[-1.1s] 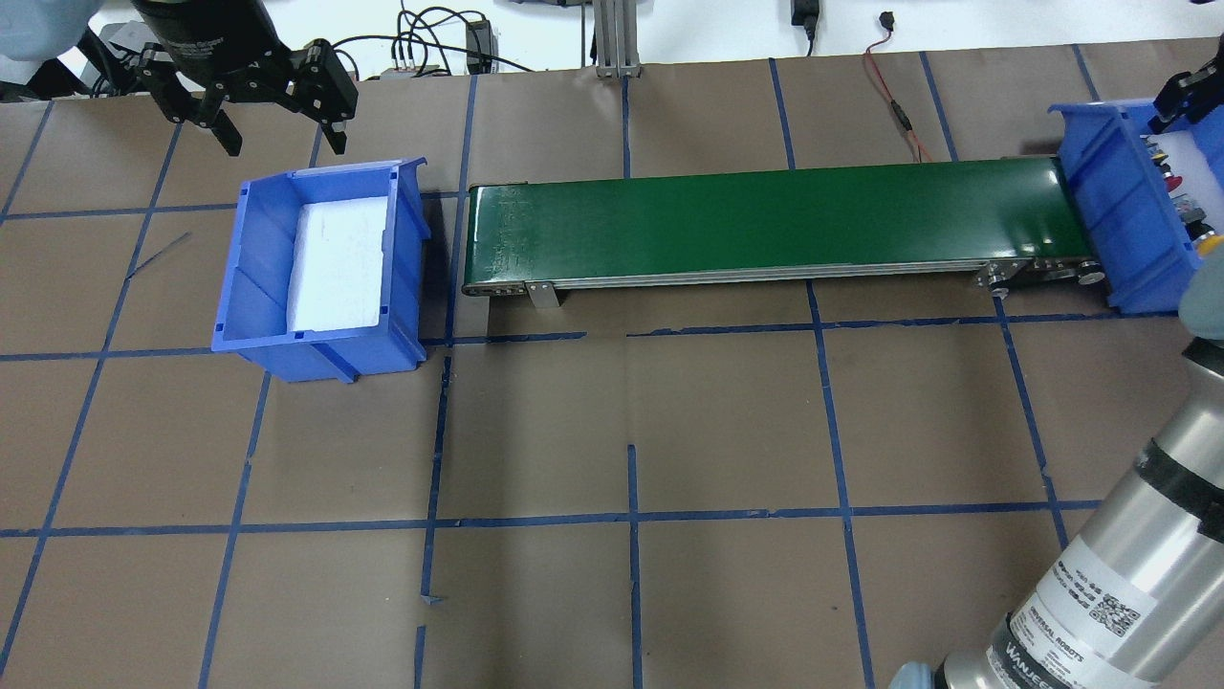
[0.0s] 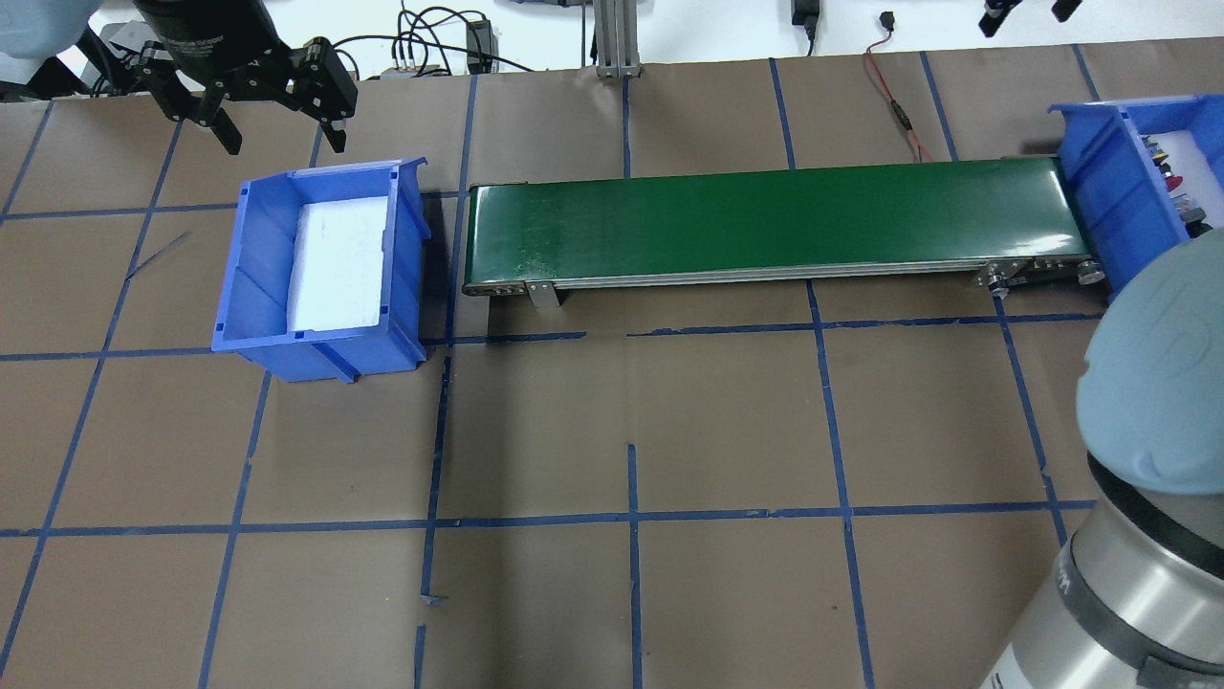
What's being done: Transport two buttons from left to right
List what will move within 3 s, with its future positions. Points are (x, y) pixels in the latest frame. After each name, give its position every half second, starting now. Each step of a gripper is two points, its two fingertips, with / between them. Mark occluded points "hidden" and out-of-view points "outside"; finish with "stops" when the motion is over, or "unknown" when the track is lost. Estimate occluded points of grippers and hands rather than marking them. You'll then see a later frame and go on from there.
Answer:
robot's right gripper: (992, 30)/(1060, 15) (897, 98)/(975, 86) (853, 171)/(935, 153) (823, 172)/(911, 149) (813, 170)/(906, 158) (804, 173)/(896, 166) (803, 173)/(896, 167)

